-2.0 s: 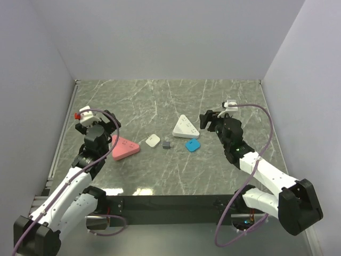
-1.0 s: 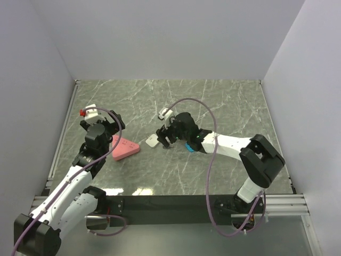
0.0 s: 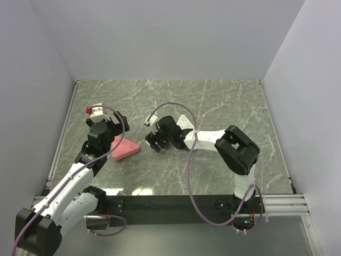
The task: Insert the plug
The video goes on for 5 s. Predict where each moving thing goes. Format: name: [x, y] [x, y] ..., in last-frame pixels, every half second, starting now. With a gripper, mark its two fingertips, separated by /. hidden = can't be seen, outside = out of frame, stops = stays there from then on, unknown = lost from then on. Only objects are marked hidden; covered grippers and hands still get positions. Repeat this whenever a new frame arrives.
robot's left gripper: [107, 121]/[125, 117] [107, 121]/[125, 117] [107, 121]/[125, 117] [109, 121]/[127, 117] [129, 119]/[144, 121] [128, 119]/[143, 121] [120, 119]/[136, 118] [116, 119]/[133, 116] [115, 119]/[132, 116] [114, 120]/[131, 118] [114, 118]/[131, 118]
robot's right gripper: [151, 146]/[158, 137] [150, 146]/[158, 137] [150, 148]/[158, 138] [154, 146]/[161, 138] [160, 135]/[162, 132] [155, 144]/[160, 136] [143, 137]/[152, 129] [150, 143]/[160, 137] [149, 141]/[158, 136] [158, 131]/[160, 130] [153, 125]/[160, 121]

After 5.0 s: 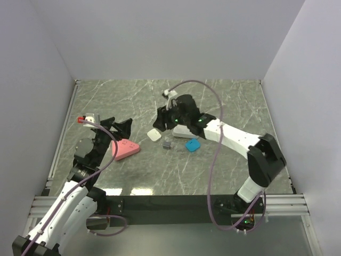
white square plug: [154, 135] [154, 135] [154, 135] hidden hidden [151, 127] [151, 127] [151, 126] [149, 127] [148, 128] [147, 129]
robot's left gripper: [114, 118]/[131, 118] [115, 118]/[132, 119] [116, 119]/[132, 119] [116, 119]/[133, 119] [116, 118]/[133, 119] [122, 119]/[137, 125] [140, 125]/[152, 140] [145, 124]/[159, 140] [144, 118]/[159, 134] [148, 120]/[160, 133] [146, 121]/[158, 134]
robot's right gripper: [153, 125]/[160, 121] [152, 139]/[165, 132] [152, 141]/[163, 134] [148, 142]/[159, 135] [149, 139]/[157, 134] [152, 128]/[160, 124] [154, 129]/[157, 126] [156, 129]/[155, 126] [154, 131]/[153, 129] [152, 132]/[151, 130] [151, 133]/[149, 131]

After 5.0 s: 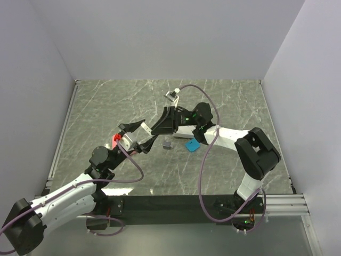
white square plug: [147, 129] [147, 130] [153, 130] [157, 130] hidden [161, 131] [176, 123] [173, 129] [168, 136] [163, 138] [163, 139]
robot's left gripper: [146, 121]/[158, 134] [146, 123]/[158, 135] [153, 124]/[163, 137] [158, 126]/[167, 139] [158, 128]/[167, 140] [153, 123]/[166, 137] [145, 118]/[159, 134] [146, 121]/[154, 139] [157, 125]/[161, 144] [163, 130]/[166, 146] [169, 143]/[169, 146]
robot's right gripper: [151, 133]/[149, 131] [150, 135]/[150, 131] [156, 129]/[161, 120] [157, 134]/[166, 124] [156, 133]/[159, 130] [159, 126]/[161, 125] [178, 117]/[179, 117] [175, 124]/[176, 123] [168, 134]/[169, 132] [165, 137]/[165, 136] [165, 139]/[165, 137]

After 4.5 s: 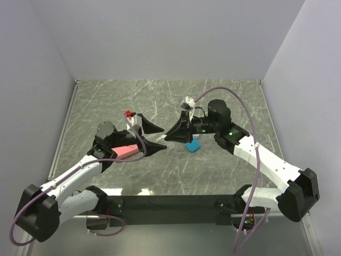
white square plug: [163, 138] [163, 139] [164, 141] [164, 142] [164, 142] [165, 137] [157, 128] [141, 127] [135, 136] [134, 140] [132, 141]
robot's left gripper: [164, 131]/[166, 146] [169, 143]/[169, 146] [169, 145]/[169, 148] [167, 145]/[167, 148] [167, 145]/[167, 148] [165, 134]/[167, 151] [136, 125]/[150, 134] [104, 136]/[122, 129] [101, 137]/[115, 130] [102, 139]/[117, 132] [104, 142]/[118, 133]
robot's right gripper: [165, 137]/[165, 136] [165, 139]/[166, 137] [166, 142]/[167, 134] [168, 145]/[169, 135] [167, 146]/[167, 143] [169, 138]/[169, 136] [167, 125]/[168, 123] [141, 129]/[142, 128] [136, 136]/[137, 134] [136, 142]/[137, 140] [134, 142]/[135, 140]

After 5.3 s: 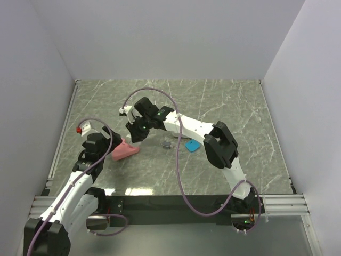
robot's left gripper: [105, 145]/[118, 135] [106, 149]/[119, 138] [108, 150]/[120, 139] [108, 150]/[120, 139] [108, 150]/[121, 139] [109, 149]/[122, 139] stops

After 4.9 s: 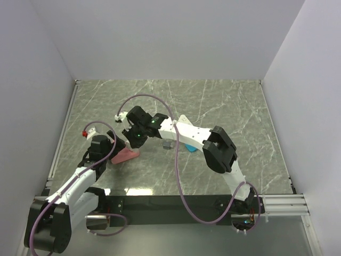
robot's left gripper: [110, 152]/[123, 141] [109, 153]/[121, 144] [111, 149]/[120, 142] [115, 145]/[122, 140] [115, 144]/[121, 140] [115, 143]/[120, 139] [115, 143]/[120, 139] [115, 143]/[125, 137] [108, 142]/[123, 133] [100, 141]/[115, 131] [98, 141]/[113, 130]
robot's right gripper: [132, 147]/[134, 145] [131, 146]/[132, 144] [131, 146]/[132, 144] [133, 145]/[135, 143] [133, 144]/[135, 143] [133, 144]/[135, 143] [132, 146]/[134, 145] [132, 147]/[134, 145] [134, 151]/[136, 149] [135, 152]/[137, 150] [136, 160]/[147, 149]

